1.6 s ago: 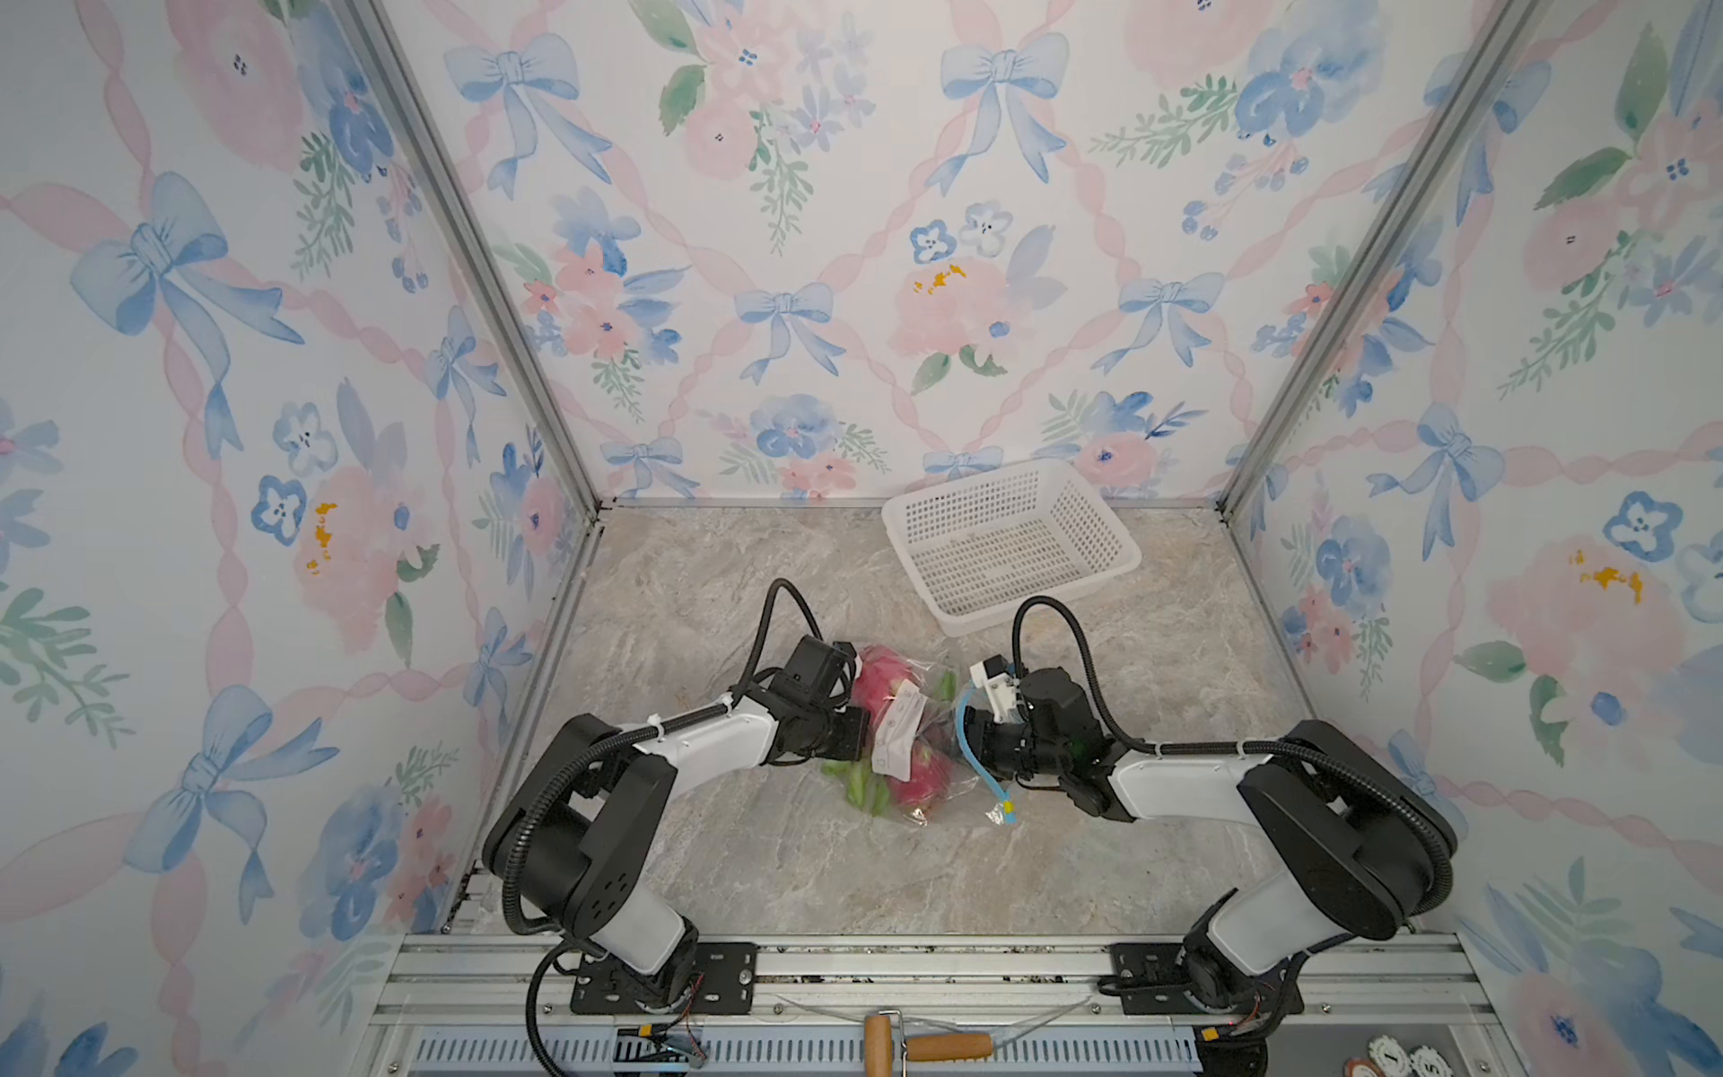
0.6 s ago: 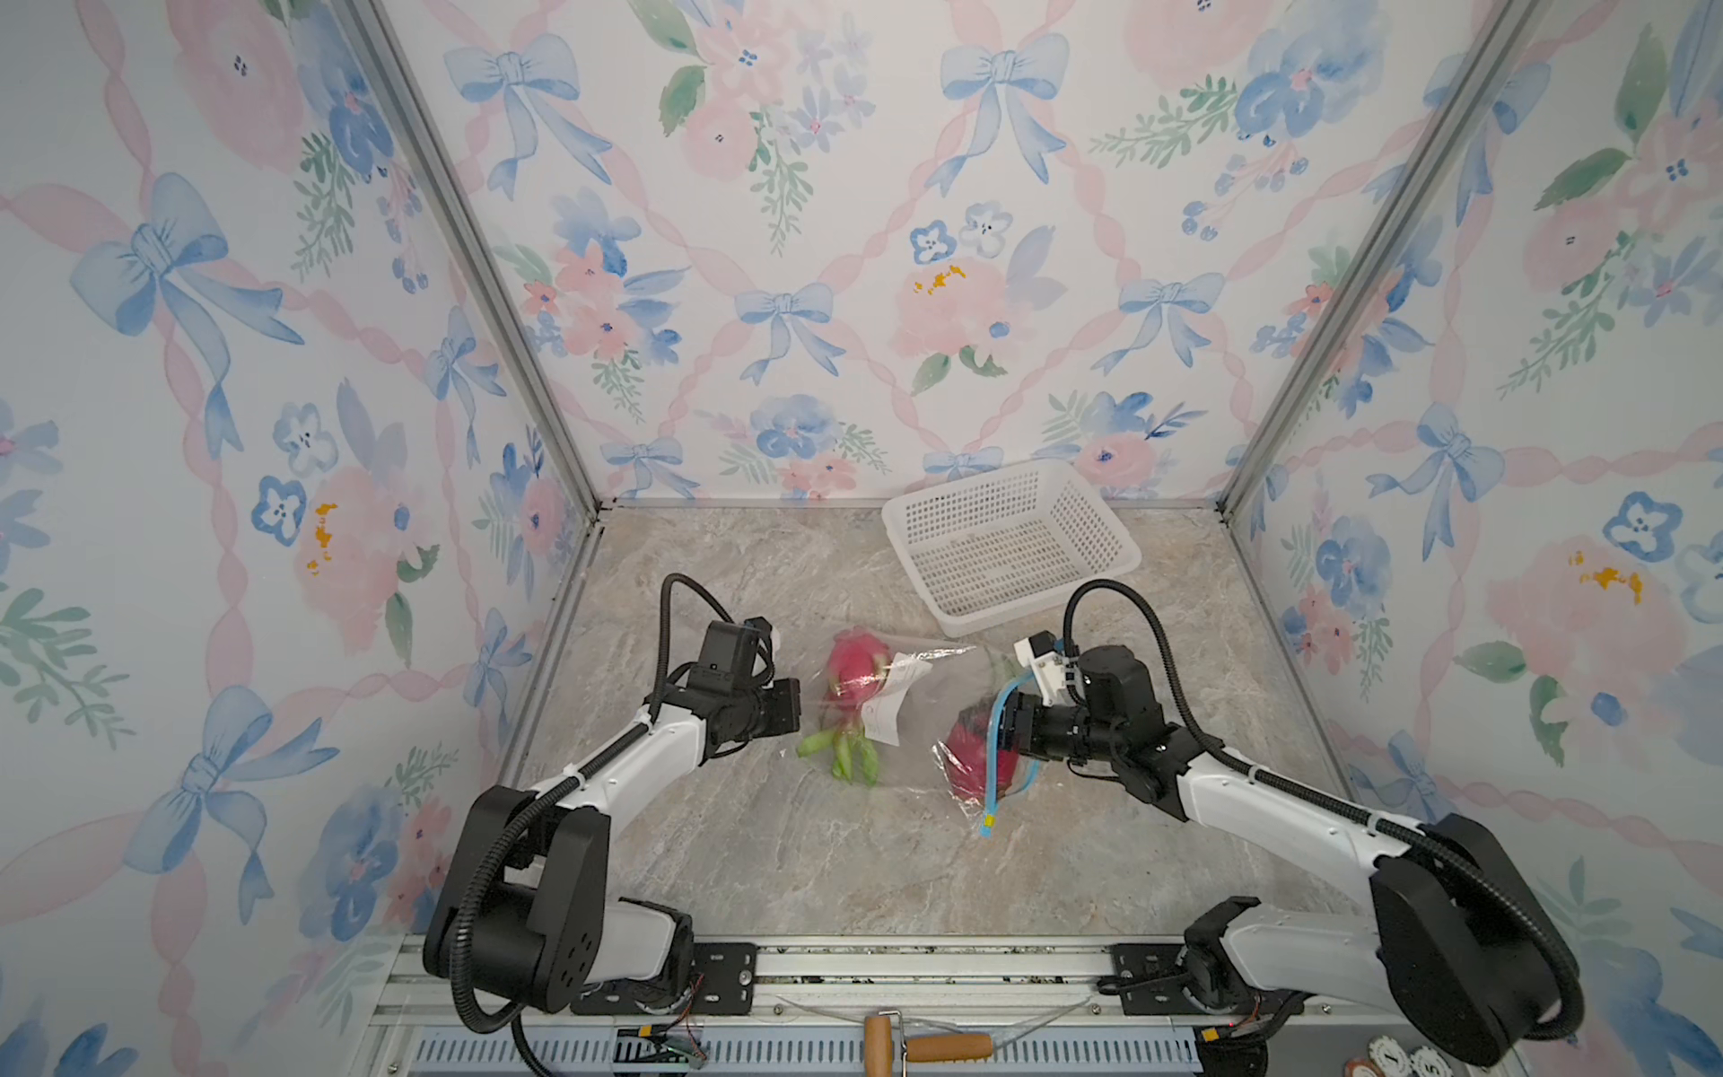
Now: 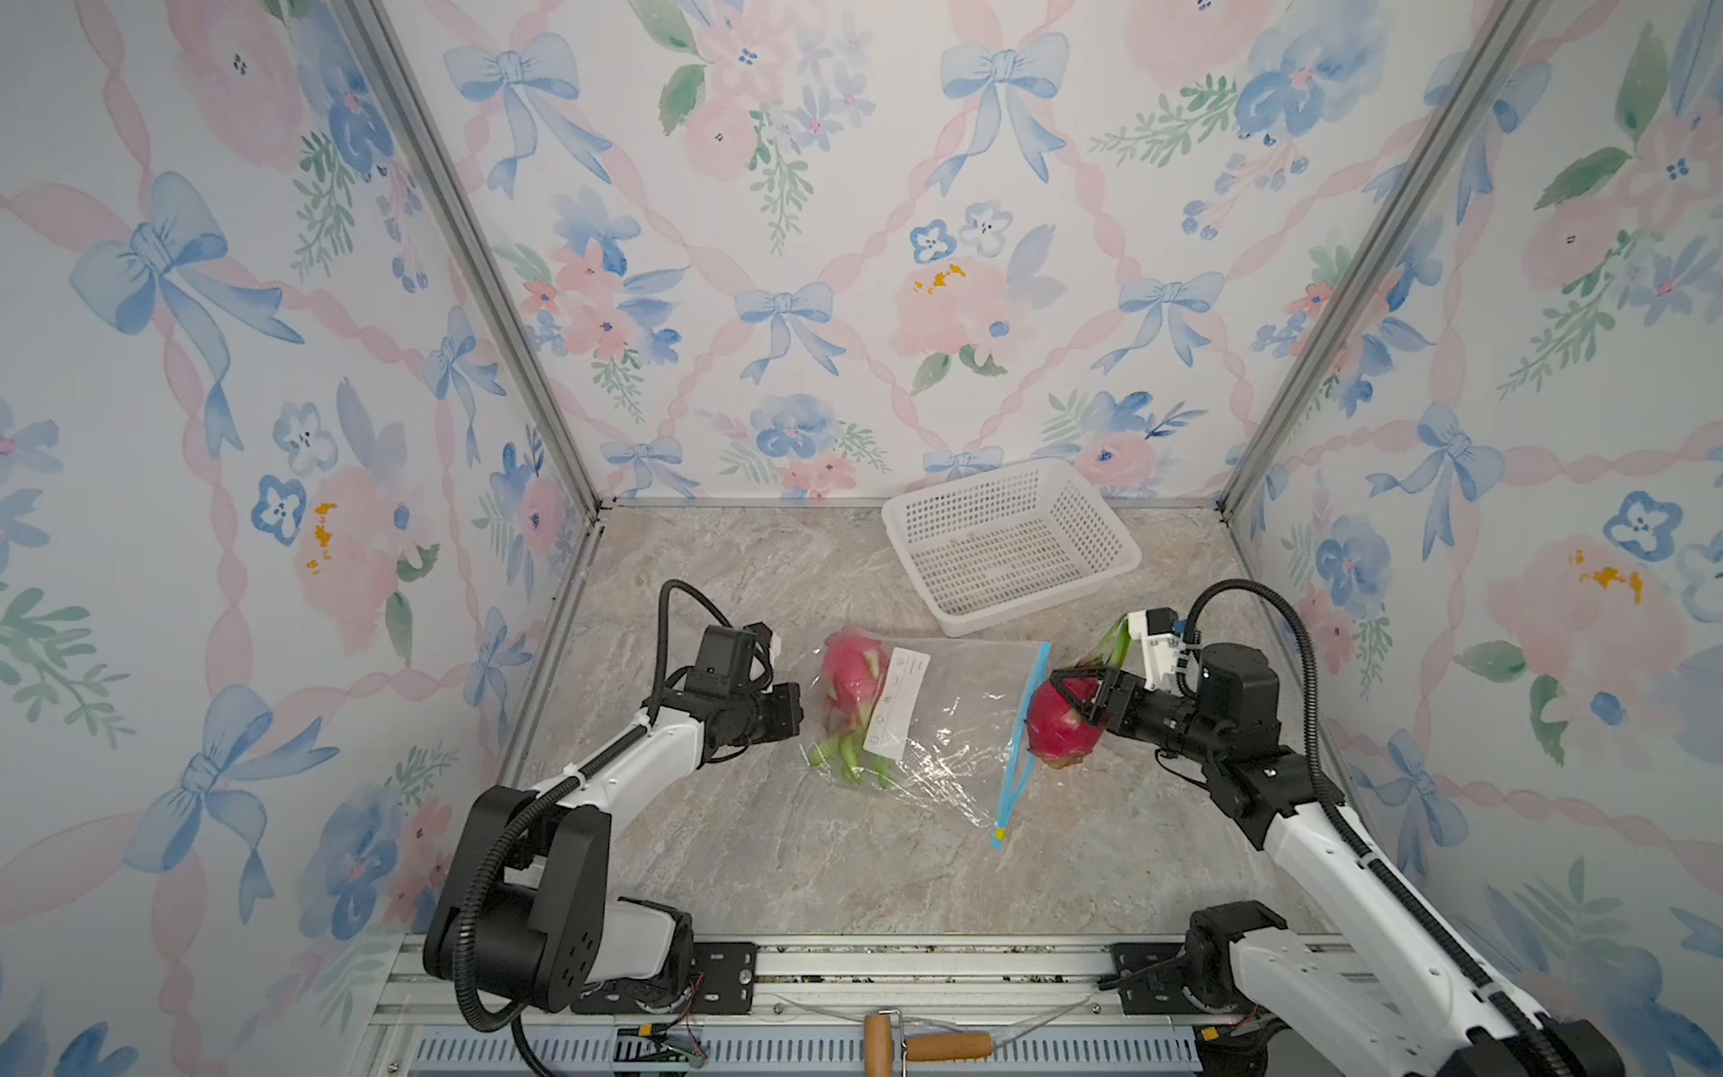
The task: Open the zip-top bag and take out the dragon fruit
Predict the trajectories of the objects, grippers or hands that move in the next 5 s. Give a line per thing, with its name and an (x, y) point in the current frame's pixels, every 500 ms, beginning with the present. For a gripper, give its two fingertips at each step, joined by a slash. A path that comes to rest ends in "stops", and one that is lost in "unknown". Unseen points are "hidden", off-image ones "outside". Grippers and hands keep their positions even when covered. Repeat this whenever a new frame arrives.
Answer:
small dragon fruit: (1069, 708) (1067, 615) (1033, 550) (969, 542) stops
robot's left gripper: (799, 716)/(802, 715) (800, 717)/(816, 714) (796, 709)/(836, 704) (792, 710)/(838, 708) (781, 722)/(833, 716) (765, 723)/(819, 712) (766, 724)/(818, 714) (782, 704)/(832, 697) stops
robot's right gripper: (1053, 676)/(1076, 684) (1081, 585)/(1109, 597) (1026, 505)/(1052, 521) (946, 511)/(974, 519) (931, 527)/(974, 537) (948, 519)/(998, 524) (950, 526)/(1005, 522) (1086, 639)/(1101, 641) (1068, 754)/(1069, 754) (1034, 751)/(1035, 751) (986, 753)/(987, 753)

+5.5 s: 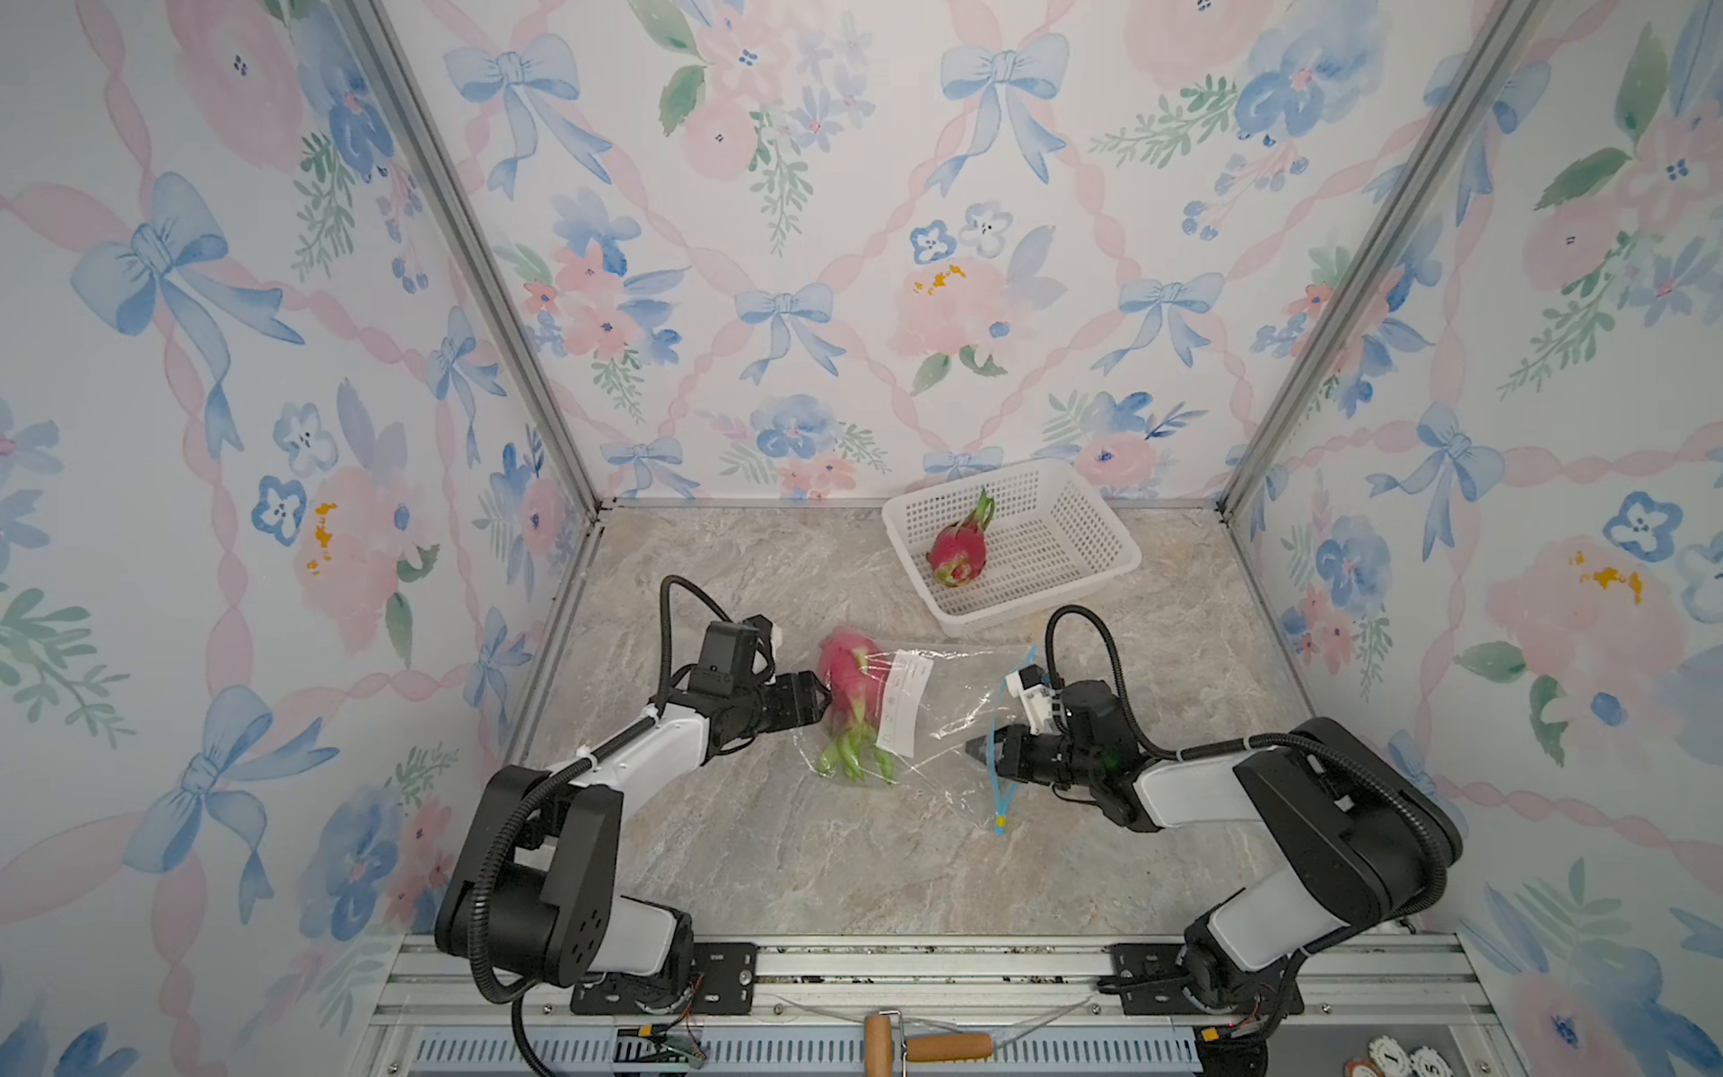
clear zip-top bag: (921, 722) (921, 716) (939, 707) (918, 736) (901, 754) (890, 765) (885, 771) (882, 776) (880, 780) (880, 769) (877, 747)
large leafy dragon fruit: (853, 695) (863, 688) (907, 678) (873, 712) (859, 733) (859, 744) (859, 746) (858, 749) (858, 750) (896, 750) (959, 739)
robot's left gripper: (784, 708)/(829, 697) (812, 697)/(814, 697) (900, 631)/(903, 631) (831, 697)/(833, 696) (799, 755)/(801, 754) (815, 743)/(818, 743) (815, 743)/(818, 743) (815, 744)/(818, 744) (818, 747)/(820, 746) (784, 733)/(787, 733) (761, 713)/(764, 712)
robot's right gripper: (966, 747)/(967, 747) (965, 748)/(966, 749) (963, 733)/(964, 733) (954, 733)/(961, 736) (911, 745)/(924, 751) (897, 767)/(914, 768) (888, 788)/(897, 786) (888, 816)/(901, 812) (879, 819)/(885, 817) (935, 783)/(937, 783) (1010, 756)/(1012, 756)

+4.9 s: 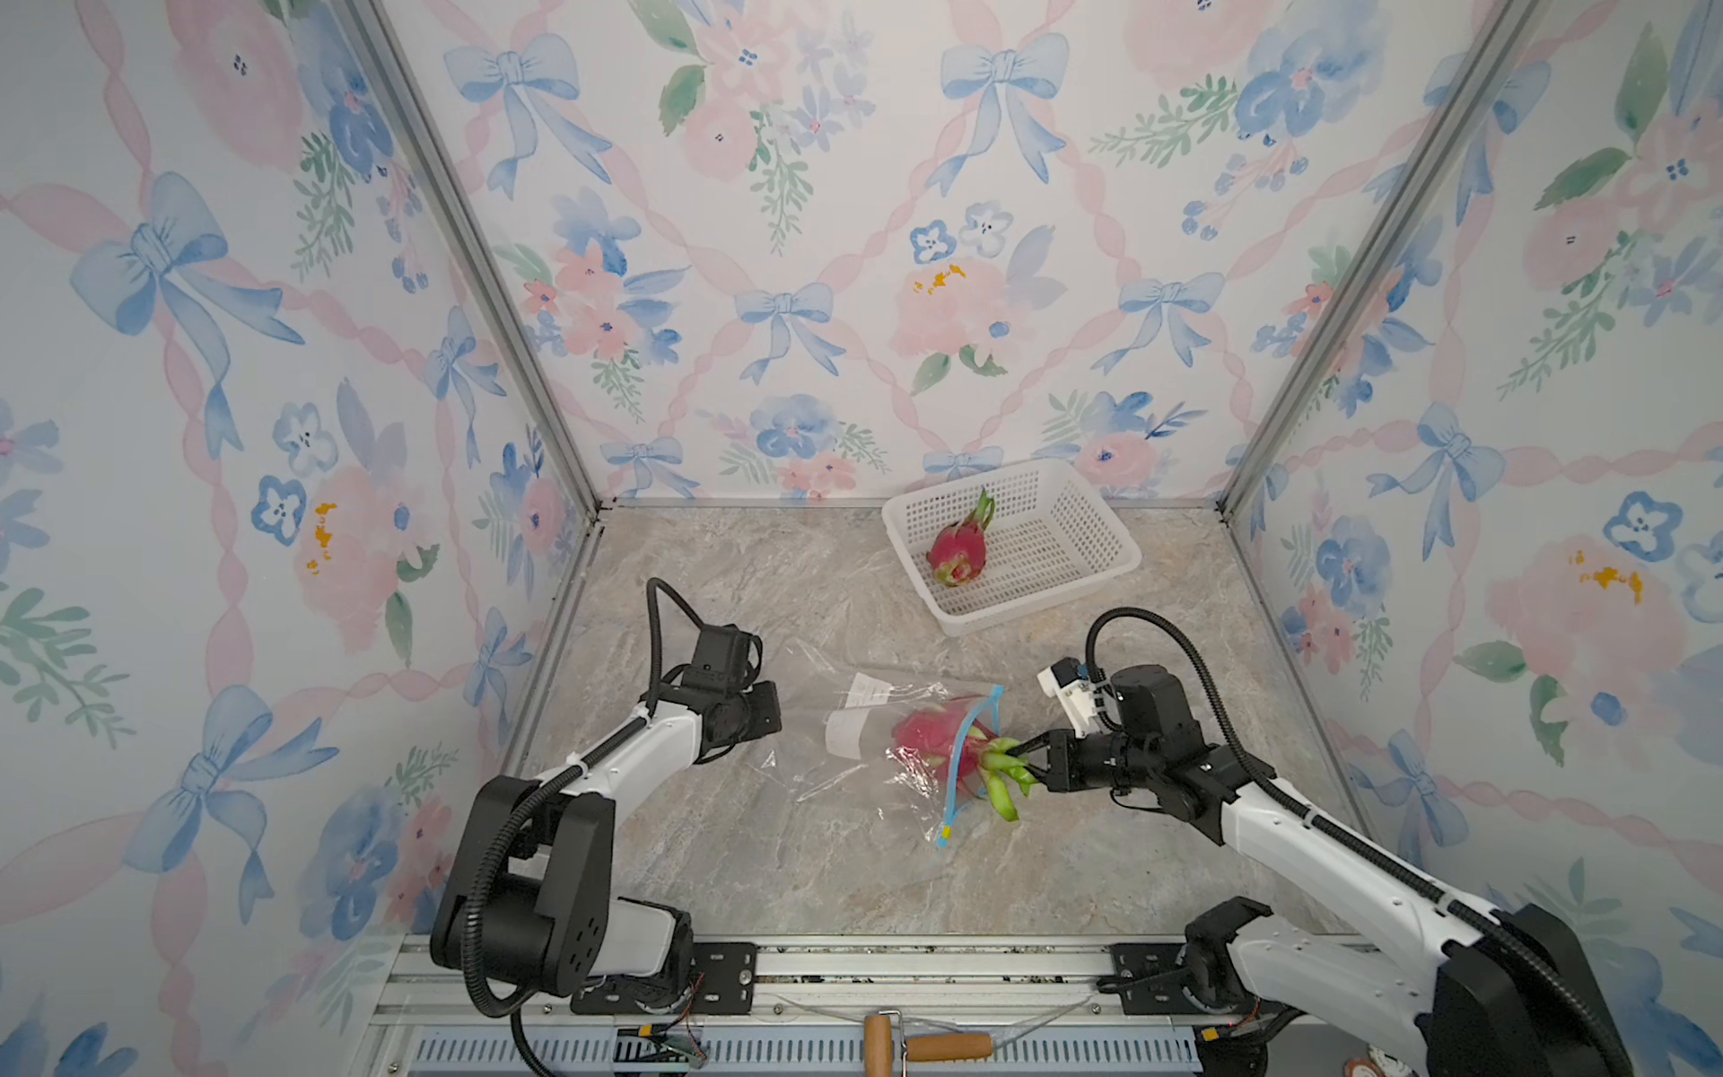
clear zip-top bag: (880, 751) (853, 718) (827, 684) stops
large leafy dragon fruit: (950, 749) (1014, 680) (1077, 611) (1035, 498) (1012, 535) (1011, 557) (986, 570) stops
robot's left gripper: (761, 716)/(764, 715) (750, 685)/(753, 685) (704, 674)/(711, 670) (682, 635)/(739, 609) (723, 676)/(774, 658) (726, 689)/(776, 671) (725, 694)/(776, 676) (698, 682)/(758, 667) (698, 645)/(770, 660) (679, 648)/(755, 658) (675, 658)/(751, 665)
robot's right gripper: (1007, 758)/(1009, 758) (1023, 719)/(1024, 719) (1049, 570)/(1051, 570) (1022, 481)/(1024, 482) (1004, 493)/(1018, 502) (1028, 466)/(1056, 482) (1078, 434)/(1117, 448) (1120, 588)/(1179, 585) (1159, 630)/(1232, 632) (1141, 646)/(1209, 651) (1126, 650)/(1191, 653)

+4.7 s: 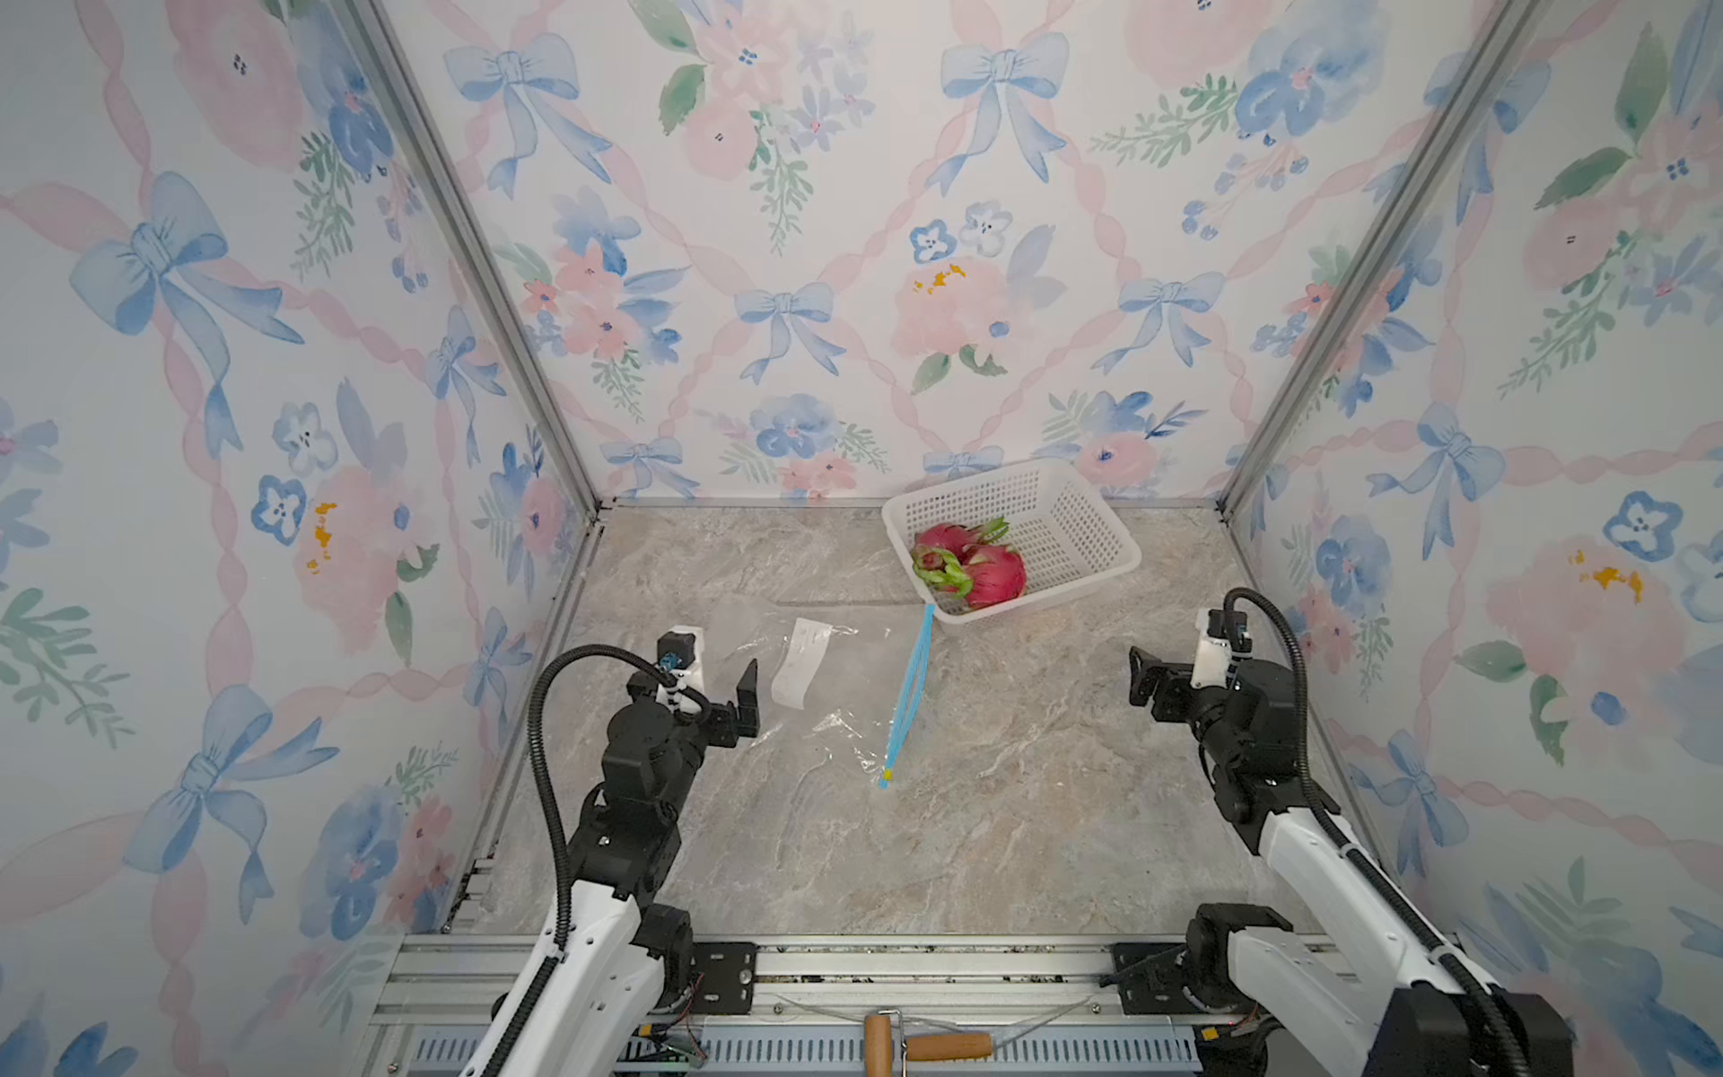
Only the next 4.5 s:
robot's right gripper: (1134, 650)/(1201, 654) (1117, 650)/(1181, 651) (1096, 653)/(1157, 649) (1091, 656)/(1152, 650) (1091, 656)/(1152, 650) (1092, 656)/(1152, 650) (1087, 668)/(1150, 660) (1105, 637)/(1168, 634) stops

